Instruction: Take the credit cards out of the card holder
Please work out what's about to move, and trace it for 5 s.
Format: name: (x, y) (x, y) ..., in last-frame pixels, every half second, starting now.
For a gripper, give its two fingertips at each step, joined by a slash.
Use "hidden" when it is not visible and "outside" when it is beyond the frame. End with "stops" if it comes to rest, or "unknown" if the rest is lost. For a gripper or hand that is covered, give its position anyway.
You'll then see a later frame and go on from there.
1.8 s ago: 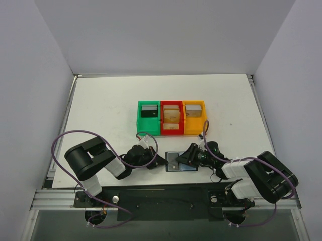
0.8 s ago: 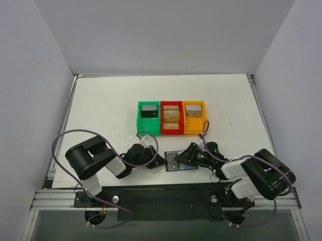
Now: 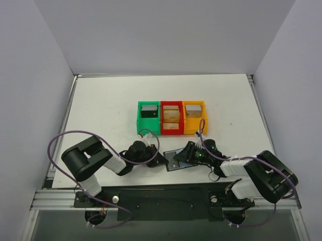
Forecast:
open card holder with clear blue sleeves: (181, 159) (176, 164) (175, 166) (176, 165) (177, 163) (175, 162) (173, 162) stops
black credit card: (172, 161) (169, 162) (168, 163) (169, 161) (169, 160) (168, 160) (165, 160) stops
robot's left gripper: (167, 163)/(168, 162) (161, 162)/(164, 161) (161, 162)/(161, 162) (163, 159)/(163, 159) (163, 159)/(163, 159) (162, 159)/(164, 158) (157, 159)/(159, 158) (149, 158)/(152, 158) (155, 158)/(155, 158) (159, 156)/(159, 156) (158, 158)/(158, 158)
robot's right gripper: (174, 158)/(176, 159) (170, 167)/(173, 168) (170, 167)/(173, 168) (170, 164)/(173, 165) (171, 161)/(174, 162) (172, 157)/(175, 158) (172, 156)/(175, 158) (173, 157)/(176, 158) stops

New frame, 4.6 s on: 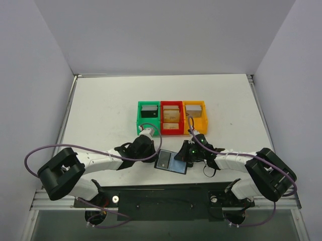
open card holder with clear blue sleeves: (172, 162) (172, 162) (172, 162) (177, 162) (178, 162) (179, 162) (181, 162) stops
black credit card: (164, 160) (166, 160) (168, 160) (171, 160) (172, 160) (174, 160) (176, 161) stops
robot's left gripper: (158, 157)/(158, 157) (159, 158)/(159, 158) (162, 159)/(162, 159) (165, 159)/(165, 159) (166, 159)/(166, 159) (168, 159)/(168, 159) (170, 160)/(170, 160) stops
robot's right gripper: (175, 158)/(175, 158) (175, 158)/(175, 158) (175, 158)/(175, 158) (179, 157)/(181, 158) (180, 161)/(182, 161) (180, 161)/(182, 161) (182, 162)/(186, 162) (179, 160)/(182, 161) (180, 162)/(181, 162) stops

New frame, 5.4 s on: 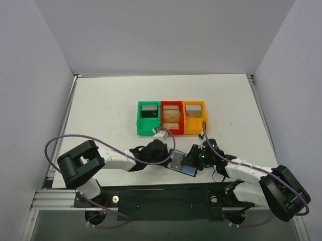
open card holder with clear blue sleeves: (182, 163) (183, 163) (183, 163) (183, 163) (183, 163) (182, 163) (181, 162) (176, 161) stops
black credit card: (177, 161) (179, 162) (181, 163) (182, 163) (181, 162) (182, 162) (186, 163) (191, 158) (182, 156) (176, 163) (172, 169)
robot's left gripper: (171, 160)/(171, 160) (172, 160)/(172, 160) (172, 160)/(172, 160) (172, 161)/(172, 161) (172, 161)/(172, 161) (171, 161)/(171, 161) (167, 161)/(169, 161) (155, 159)/(161, 158) (154, 146)/(163, 147) (161, 154)/(164, 159) (164, 159)/(165, 165)
robot's right gripper: (181, 162)/(182, 163) (183, 163)/(183, 163) (185, 164)/(185, 164) (184, 164)/(185, 164) (183, 163)/(184, 164) (185, 163)/(185, 163) (189, 164)/(189, 164) (193, 160)/(193, 160) (186, 156)/(186, 156) (179, 165)/(179, 165) (175, 169)/(175, 169)

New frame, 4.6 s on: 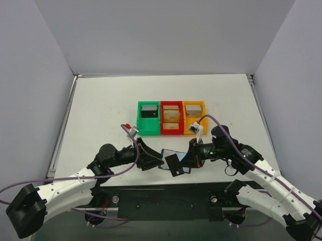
black credit card: (175, 165) (171, 170) (169, 171) (165, 165) (161, 158) (161, 157) (160, 156) (159, 152) (157, 148) (158, 148) (164, 151)
robot's left gripper: (162, 156)/(164, 161) (165, 160)/(165, 165) (165, 165)/(165, 165) (159, 157)/(159, 157) (154, 153)/(154, 153) (154, 153)/(154, 153) (153, 151)/(153, 151) (152, 149)/(152, 149) (150, 144)/(150, 144) (150, 144)/(150, 144) (146, 133)/(148, 137)
robot's right gripper: (178, 165)/(178, 165) (174, 170)/(174, 170) (173, 170)/(173, 170) (167, 158)/(170, 156) (162, 149)/(164, 147) (161, 147)/(163, 145) (163, 151)/(164, 150) (163, 156)/(164, 155) (162, 154)/(162, 154) (161, 151)/(161, 151) (168, 155)/(168, 155)

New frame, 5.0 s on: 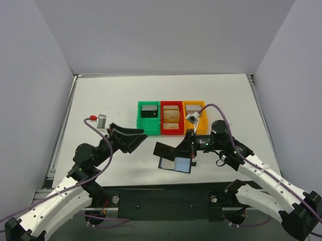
black credit card: (165, 151) (171, 161) (174, 169) (173, 171) (173, 170) (173, 169) (164, 149) (153, 124) (150, 122) (150, 120) (149, 117)
robot's left gripper: (143, 130)/(147, 134) (155, 134)/(158, 140) (169, 156)/(169, 164) (173, 161)/(173, 167) (173, 164)/(173, 166) (173, 166)/(173, 166) (157, 138)/(157, 138) (153, 120)/(153, 120) (151, 119)/(151, 119) stops
robot's right gripper: (169, 155)/(169, 155) (178, 166)/(178, 166) (179, 170)/(179, 170) (177, 173)/(177, 173) (177, 172)/(177, 172) (177, 172)/(177, 172) (184, 161)/(186, 157) (187, 160)/(189, 157) (188, 161)/(190, 159) (187, 166)/(188, 163) (187, 166)/(188, 164)

